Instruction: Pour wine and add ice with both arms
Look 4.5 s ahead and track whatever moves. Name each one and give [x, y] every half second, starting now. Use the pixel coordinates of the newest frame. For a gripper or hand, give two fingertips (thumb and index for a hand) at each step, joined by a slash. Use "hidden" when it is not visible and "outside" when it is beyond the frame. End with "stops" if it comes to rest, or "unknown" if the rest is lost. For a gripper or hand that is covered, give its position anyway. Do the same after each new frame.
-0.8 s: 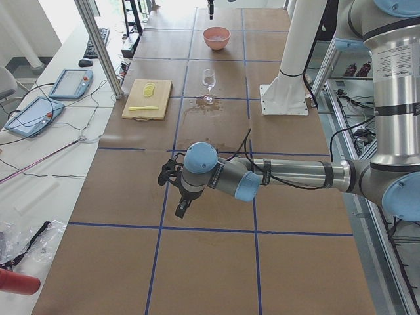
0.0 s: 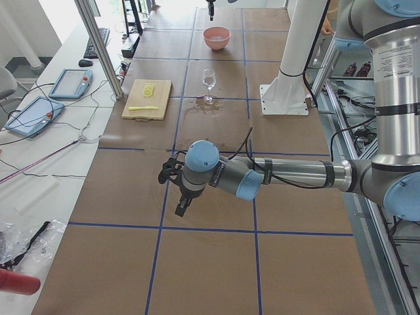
hand on the left: [331, 33]/[326, 35] outside outside [316, 62]/[312, 64] outside outside outside [323, 58]/[319, 59] outside outside
hand on the right: outside [350, 60]/[353, 63] [356, 71]/[358, 74] [361, 83]/[363, 86] [355, 84]/[357, 88] [349, 85]/[350, 90] [351, 91]/[352, 95] [358, 99]/[360, 103] [361, 106]/[363, 111] [361, 110]/[363, 115]
robot's left gripper: [181, 211]/[192, 191] [181, 211]/[192, 191] [182, 212]/[193, 191] [183, 212]/[193, 192] [182, 212]/[193, 191] [182, 210]/[193, 190] [182, 211]/[193, 190] [182, 211]/[193, 190] [182, 210]/[192, 189] [178, 202]/[190, 183]

